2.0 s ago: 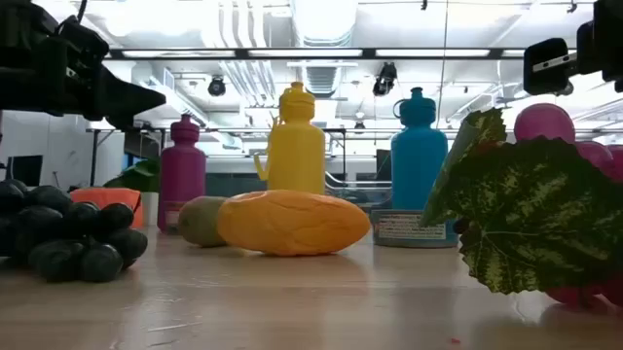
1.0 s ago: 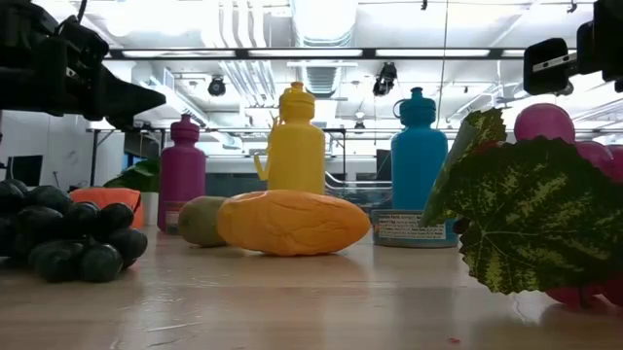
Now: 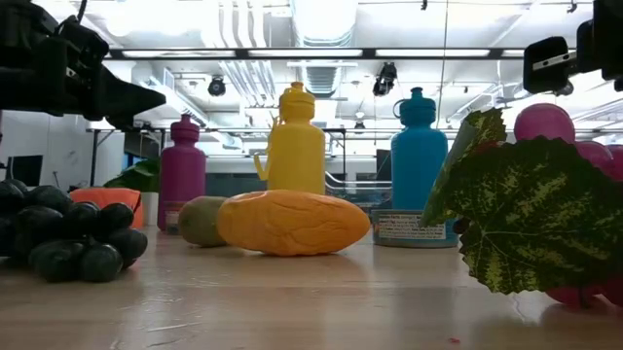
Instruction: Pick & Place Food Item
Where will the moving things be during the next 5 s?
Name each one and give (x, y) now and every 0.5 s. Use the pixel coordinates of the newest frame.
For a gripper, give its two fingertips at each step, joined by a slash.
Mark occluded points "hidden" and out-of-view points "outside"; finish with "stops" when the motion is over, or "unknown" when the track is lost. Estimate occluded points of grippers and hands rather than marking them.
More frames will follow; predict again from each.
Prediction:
robot's right gripper: (606, 0)/(605, 1) outside outside outside (462, 0)/(461, 1) (455, 4)/(453, 6) (454, 14)/(438, 30) (434, 40)/(419, 54) (414, 62)/(406, 74) (408, 78)/(400, 88) (410, 80)/(403, 88)

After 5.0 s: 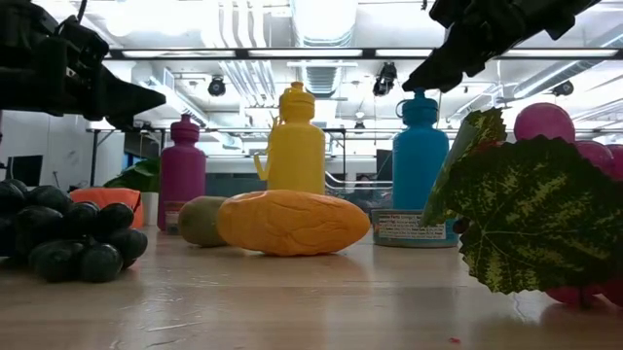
robot's right gripper: (410, 80)/(403, 88) (407, 71)/(401, 80) (408, 82)/(401, 91) (407, 87)/(401, 94) (406, 89)/(402, 94) (406, 89)/(402, 94) (407, 88)/(401, 95) (407, 84)/(402, 90) (413, 93)/(408, 97) (413, 95)/(410, 97) (413, 84)/(411, 87)

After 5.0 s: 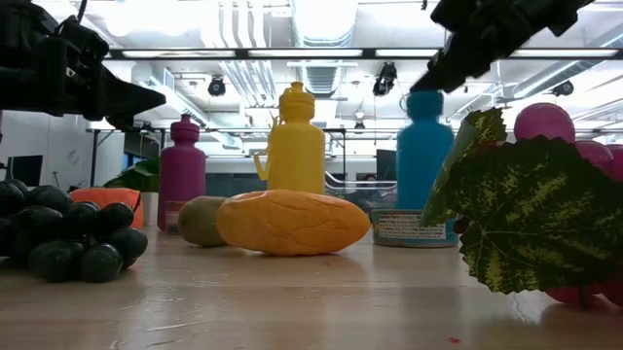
blue water bottle: (425, 160) (426, 99) (449, 117) (471, 135) (469, 146) (471, 156) (475, 165) (479, 174) (481, 175) stops
robot's right gripper: (413, 84)/(411, 87) (418, 37)/(419, 39) (435, 48)/(438, 50) (462, 89)/(466, 90) (459, 100)/(463, 100) (461, 111)/(465, 111) (462, 121)/(466, 121) (460, 135)/(465, 135) stops

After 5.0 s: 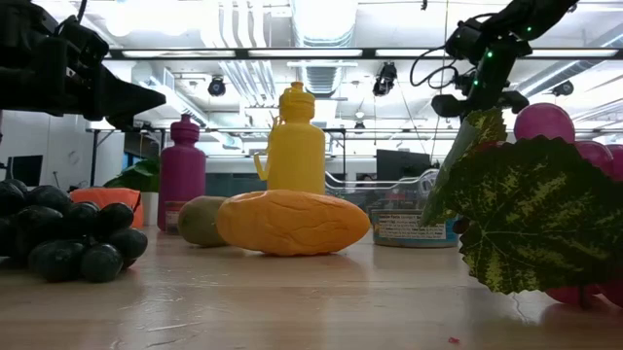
robot's right gripper: (462, 138)/(467, 138) (463, 140)/(468, 139) (463, 139)/(468, 139) (463, 140)/(468, 139) (461, 140)/(469, 140) (459, 140)/(472, 140) (454, 131)/(470, 131) (458, 112)/(470, 113) (441, 85)/(444, 86) (436, 70)/(436, 72) (457, 61)/(456, 63)

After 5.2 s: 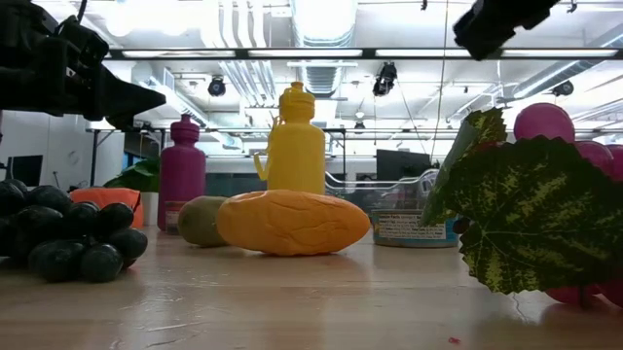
robot's left gripper: (165, 100)/(164, 99) (165, 99)/(164, 99) (164, 92)/(163, 92) (149, 46)/(149, 46) (164, 29)/(164, 29) (179, 8)/(179, 8) (179, 5)/(179, 5) (181, 7)/(181, 7) (181, 9)/(181, 9) (180, 11)/(180, 11) (179, 15)/(179, 15)
robot's right gripper: (464, 37)/(460, 40) (465, 66)/(460, 69) (469, 71)/(463, 76) (469, 66)/(464, 71) (486, 71)/(479, 76) (510, 95)/(501, 100) (489, 96)/(480, 102) (484, 86)/(457, 107) (490, 88)/(460, 110) (488, 90)/(466, 106) (481, 92)/(456, 111)

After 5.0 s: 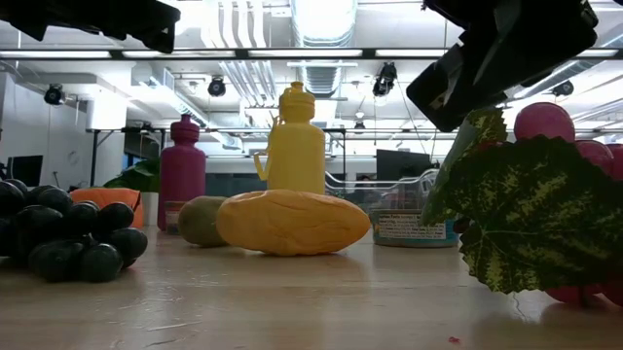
red grape bunch with leaves: (557, 208) (557, 208) (592, 210) (602, 231) (611, 253) (612, 254) (613, 255) (614, 257) (617, 247) (619, 237) (621, 231)
robot's right gripper: (481, 92)/(456, 111) (510, 89)/(463, 119) (550, 138)/(498, 167) (555, 111)/(514, 139) outside/(590, 128) outside/(582, 152) outside/(603, 208) outside/(596, 182) outside/(597, 209) outside outside

